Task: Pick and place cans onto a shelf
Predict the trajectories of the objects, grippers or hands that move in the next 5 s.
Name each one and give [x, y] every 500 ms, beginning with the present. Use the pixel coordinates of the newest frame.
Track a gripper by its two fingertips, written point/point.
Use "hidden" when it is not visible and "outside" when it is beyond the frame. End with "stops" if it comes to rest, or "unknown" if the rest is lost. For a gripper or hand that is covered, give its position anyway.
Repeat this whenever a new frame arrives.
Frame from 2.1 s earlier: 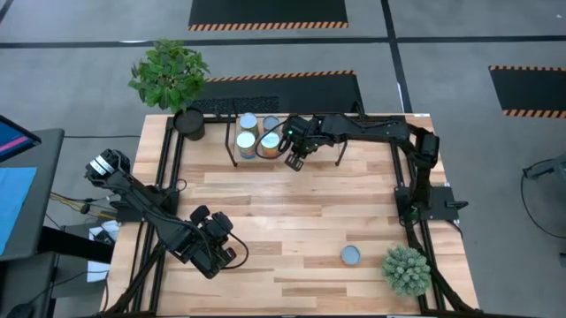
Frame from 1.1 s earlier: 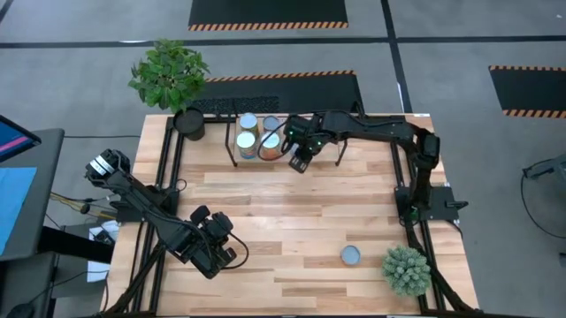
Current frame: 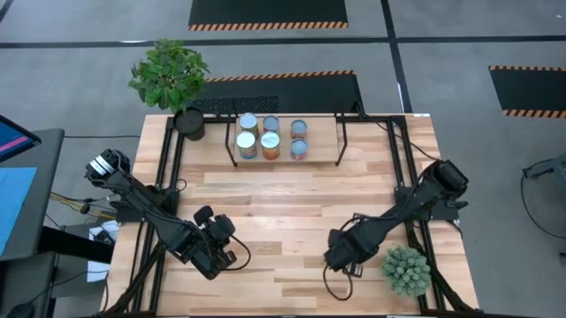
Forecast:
robot's right gripper: [356, 249]/[357, 242] [354, 249]/[355, 242] [345, 248]/[346, 241] [314, 225]/[314, 224] [312, 158]/[312, 158] [326, 136]/[326, 136] [320, 144]/[321, 143] [320, 144]/[320, 142] [318, 141]/[320, 138] [319, 136]/[320, 132] [316, 153]/[316, 149]

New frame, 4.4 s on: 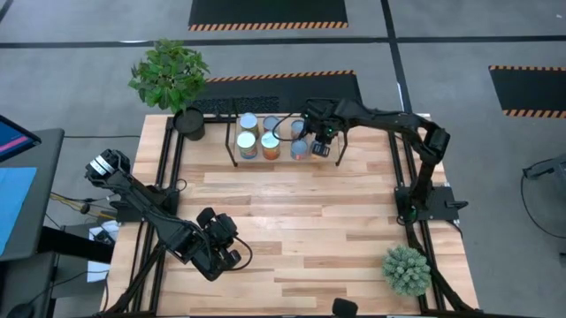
robot's right gripper: [320, 138]/[321, 134] [316, 150]/[316, 145] [314, 153]/[314, 149] [316, 150]/[316, 146] [323, 151]/[323, 147] [321, 151]/[322, 146] [324, 150]/[325, 145] [320, 150]/[321, 145] stops

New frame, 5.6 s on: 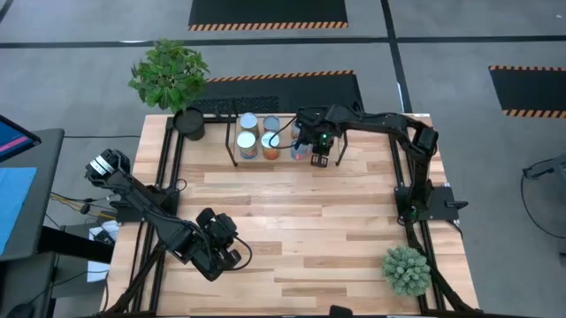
robot's left gripper: [237, 234]/[237, 234] [237, 234]/[237, 234] [237, 234]/[237, 234] [237, 234]/[237, 234] [231, 245]/[231, 245] [226, 254]/[226, 254] [232, 237]/[232, 237] [232, 216]/[232, 216] [234, 199]/[234, 199] [224, 194]/[224, 194] [220, 189]/[220, 189]
robot's right gripper: [321, 153]/[322, 149] [323, 152]/[325, 148] [323, 146]/[325, 141] [324, 151]/[325, 146] [319, 177]/[320, 172] [332, 207]/[331, 200] [351, 210]/[349, 203] [349, 212]/[348, 207] [351, 203]/[350, 198] [357, 199]/[356, 194] [356, 192]/[356, 187]

